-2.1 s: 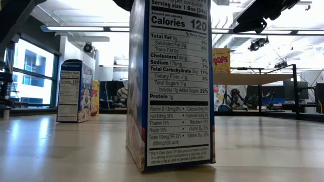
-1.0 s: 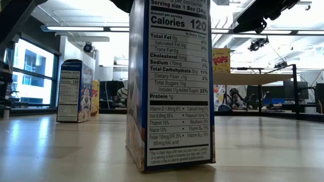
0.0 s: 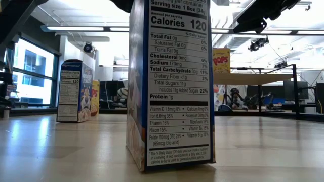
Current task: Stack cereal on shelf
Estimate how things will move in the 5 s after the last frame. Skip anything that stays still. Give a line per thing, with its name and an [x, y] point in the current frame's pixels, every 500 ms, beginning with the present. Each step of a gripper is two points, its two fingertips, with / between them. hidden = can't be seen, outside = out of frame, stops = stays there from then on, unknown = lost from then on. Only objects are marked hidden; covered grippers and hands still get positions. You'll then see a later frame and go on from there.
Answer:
robot's left gripper: [174, 52]/[177, 52] [175, 50]/[178, 50] [176, 50]/[179, 48] [174, 50]/[178, 48] [161, 49]/[164, 48] [165, 51]/[168, 50] [169, 50]/[173, 50] [173, 51]/[176, 51] [168, 53]/[171, 52] [178, 48]/[181, 47] [184, 49]/[187, 49]

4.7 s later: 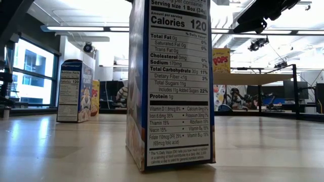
robot's left gripper: [182, 48]/[186, 47] [182, 50]/[186, 50] [179, 52]/[183, 52] [181, 51]/[185, 50] [182, 44]/[183, 42] [170, 35]/[171, 31] [156, 32]/[157, 28] [147, 31]/[148, 26] [136, 12]/[138, 4] [114, 9]/[117, 1] [97, 13]/[106, 6]
robot's right gripper: [237, 22]/[233, 32] [237, 22]/[233, 32] [237, 23]/[233, 32] [237, 22]/[233, 32] [237, 23]/[233, 32] [237, 23]/[233, 32] [237, 22]/[232, 30] [230, 8]/[226, 17] outside outside outside

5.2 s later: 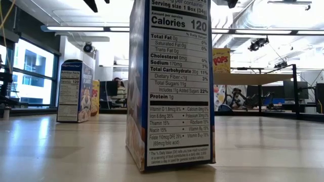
robot's left gripper: [96, 12]/[107, 4] [97, 16]/[113, 9] [99, 19]/[114, 12] [79, 29]/[95, 25] [73, 45]/[93, 40] [70, 59]/[91, 54] [69, 66]/[91, 61] [67, 75]/[88, 72] [70, 77]/[85, 74] [69, 76]/[80, 72] [70, 76]/[79, 72]
robot's right gripper: outside outside/[207, 5] outside/[209, 10] [212, 1]/[211, 14] [213, 5]/[213, 16] stops

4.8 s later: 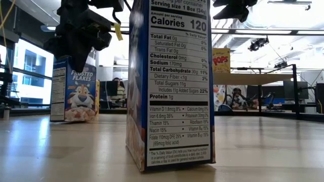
blue Frosted Flakes cereal box: [73, 90] [73, 90] [72, 90] [87, 83] [108, 64] [131, 36] [147, 15] hidden hidden hidden hidden
robot's left gripper: [70, 76]/[80, 72] [71, 76]/[79, 72] [71, 75]/[76, 72] [83, 69]/[86, 65] [103, 53]/[104, 47] [125, 27]/[125, 21] [143, 13]/[143, 6] [147, 9]/[146, 4] [148, 9]/[147, 3] [153, 3]/outside outside
robot's right gripper: [213, 7]/[213, 18] [213, 6]/[213, 18] [213, 6]/[214, 18] [216, 3]/[214, 16] [218, 2]/[215, 15] outside outside outside/[175, 6] outside/[172, 2] outside/[172, 2] outside

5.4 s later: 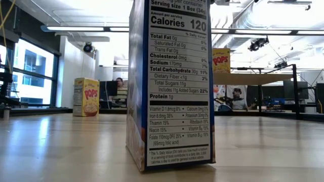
blue Frosted Flakes cereal box: hidden hidden hidden hidden hidden hidden hidden [204, 0] [216, 3] [229, 5] [245, 16]
robot's left gripper: outside outside outside outside outside outside outside outside outside outside [121, 6]/outside
robot's right gripper: outside/[171, 0] outside outside outside/[171, 1] outside outside/[171, 0] outside outside [214, 0]/[216, 5] [225, 6]/[228, 10] [242, 15]/[245, 18]

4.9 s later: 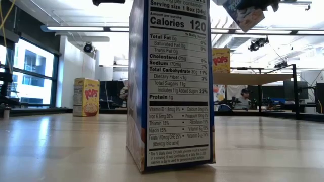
blue Frosted Flakes cereal box: [243, 10] [252, 32] [256, 49] [257, 52] [258, 55] stops
robot's left gripper: [124, 2]/outside [120, 11]/[121, 2] stops
robot's right gripper: [238, 10]/[241, 13] [246, 31]/[250, 34] [249, 49]/[255, 50] [250, 55]/[257, 55] [250, 55]/[257, 56] [249, 56]/[258, 56] [248, 50]/[258, 51] [248, 36]/[258, 37] [250, 14]/[259, 19] outside/[251, 3] [247, 15]/[249, 27]

